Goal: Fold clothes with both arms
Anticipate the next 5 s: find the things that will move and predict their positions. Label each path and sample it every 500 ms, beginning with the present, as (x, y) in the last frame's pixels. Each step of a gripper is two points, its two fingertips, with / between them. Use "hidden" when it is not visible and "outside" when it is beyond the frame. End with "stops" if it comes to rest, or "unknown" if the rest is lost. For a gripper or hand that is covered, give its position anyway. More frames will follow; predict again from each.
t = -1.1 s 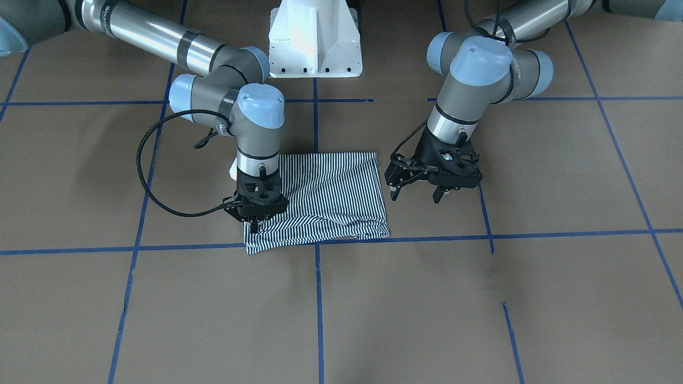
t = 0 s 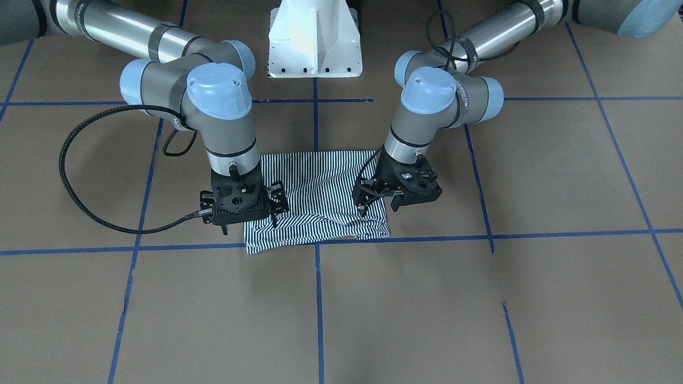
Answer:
robot's left gripper: (393, 209)/(361, 213) (379, 217)/(352, 223) (372, 217)/(350, 222) (363, 224)/(363, 224) (373, 229)/(371, 229) (432, 221)/(405, 220) (528, 189)/(482, 181) (674, 166)/(620, 154) outside/(675, 137) outside/(678, 129) outside/(678, 131)
robot's right gripper: (273, 225)/(229, 231) (267, 224)/(223, 231) (264, 225)/(219, 231) (264, 225)/(219, 231) (264, 225)/(219, 231) (232, 228)/(185, 235) (98, 202)/(42, 217) outside outside outside outside

